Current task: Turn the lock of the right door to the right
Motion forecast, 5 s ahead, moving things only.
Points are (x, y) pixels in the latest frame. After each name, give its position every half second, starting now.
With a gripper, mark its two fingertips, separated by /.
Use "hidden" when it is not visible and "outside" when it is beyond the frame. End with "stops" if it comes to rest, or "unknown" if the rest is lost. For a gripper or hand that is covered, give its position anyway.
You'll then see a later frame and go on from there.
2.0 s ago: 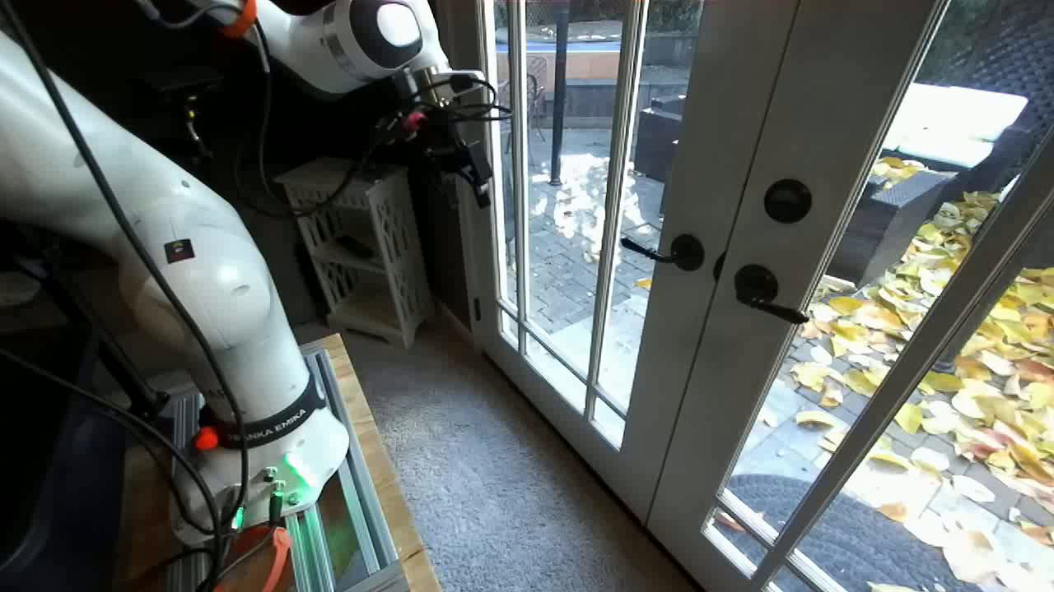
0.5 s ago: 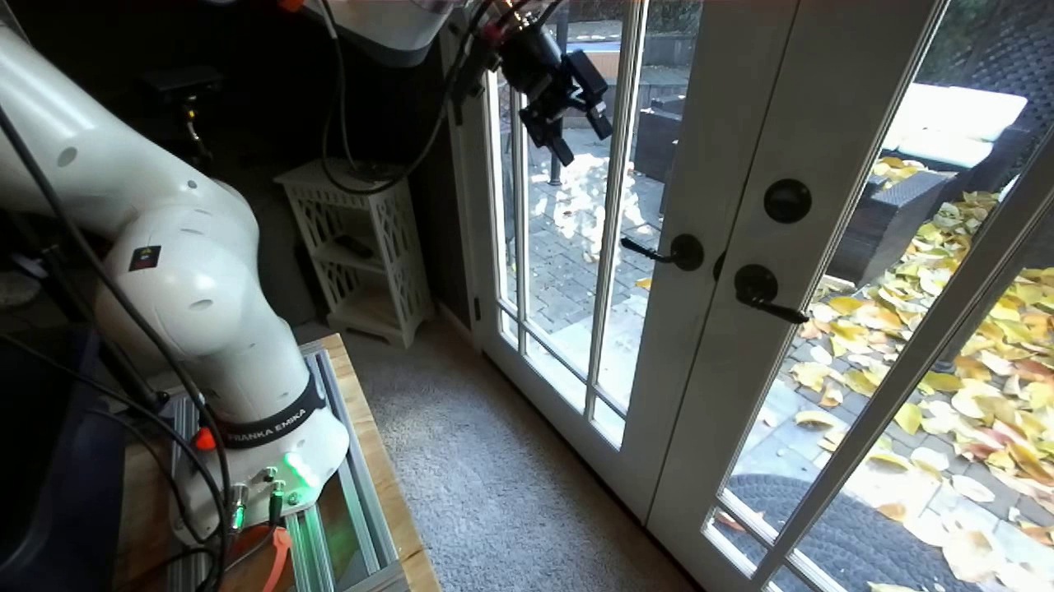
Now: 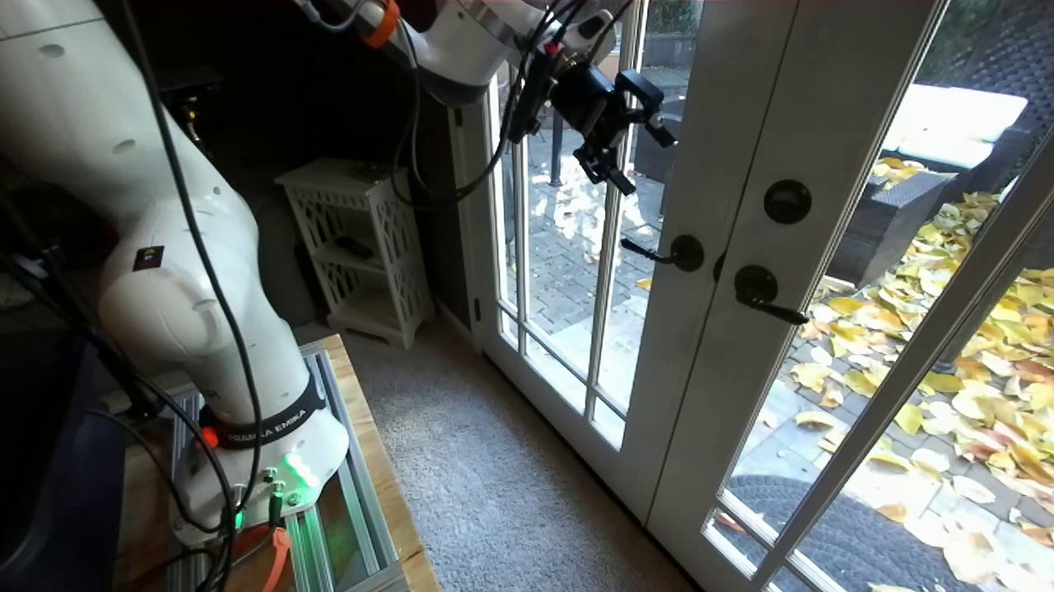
gripper: (670, 142)/(635, 187) (677, 152)/(642, 197) (708, 129)/(685, 187) (751, 143)/(737, 207) (766, 158)/(753, 214) (779, 174)/(771, 205) (778, 186)/(767, 218) (785, 202)/(775, 222) (790, 203)/(783, 218) stops

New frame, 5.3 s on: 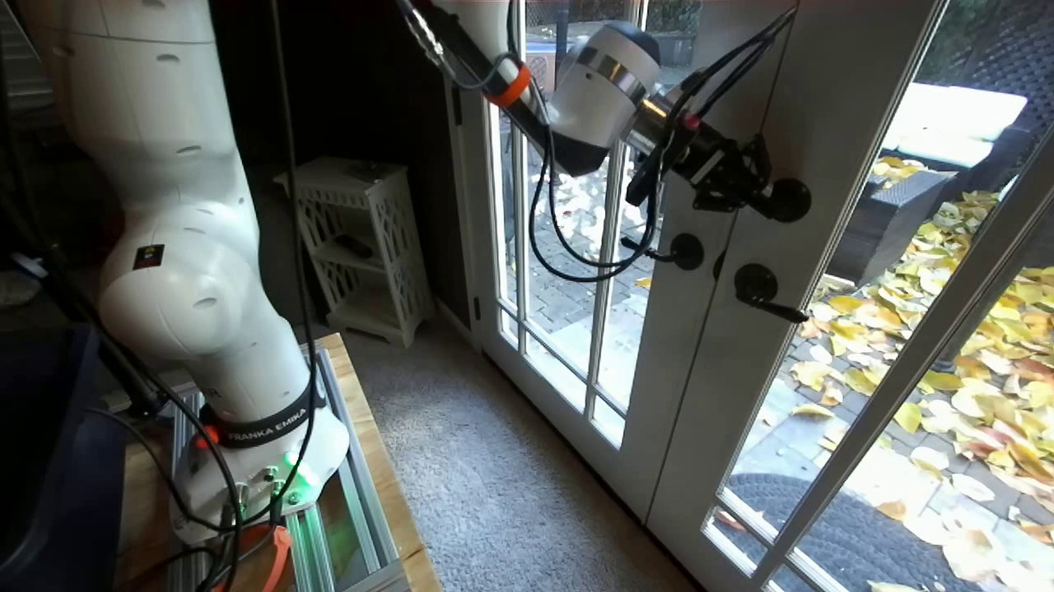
gripper: (781, 207)/(775, 212) (755, 200)/(748, 203) (766, 191)/(759, 195) (779, 172)/(753, 198) (784, 199)/(762, 222) (791, 196)/(774, 213) (790, 210)/(782, 216) (788, 213)/(781, 217) (785, 218)/(777, 219) stops

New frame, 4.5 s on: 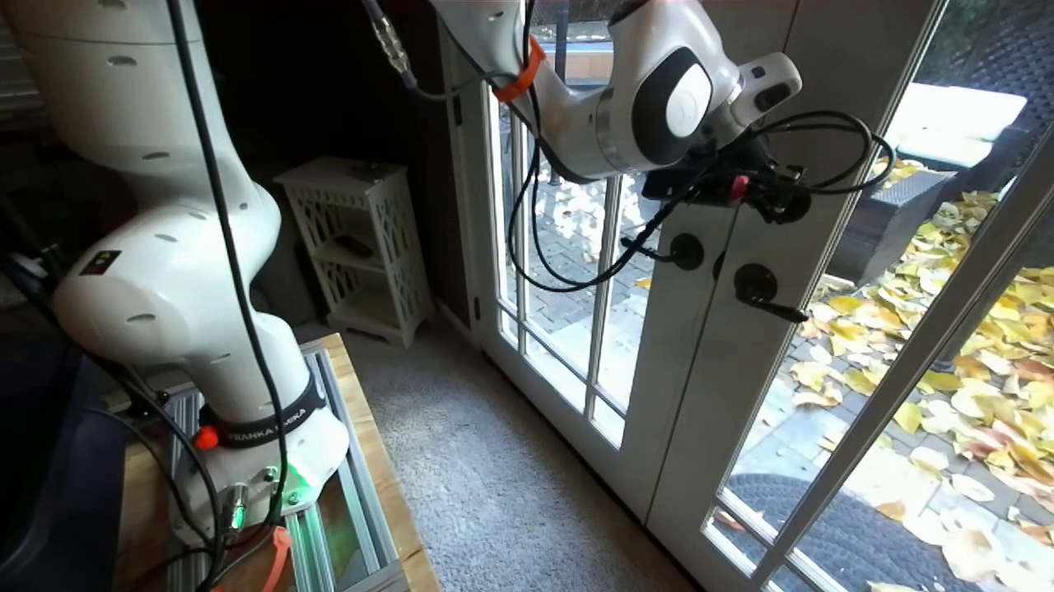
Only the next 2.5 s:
gripper: (782, 219)/(775, 219) (781, 221)/(774, 219) (779, 222)/(772, 218) (777, 219)/(771, 213) (793, 200)/(770, 188) (800, 196)/(742, 187)

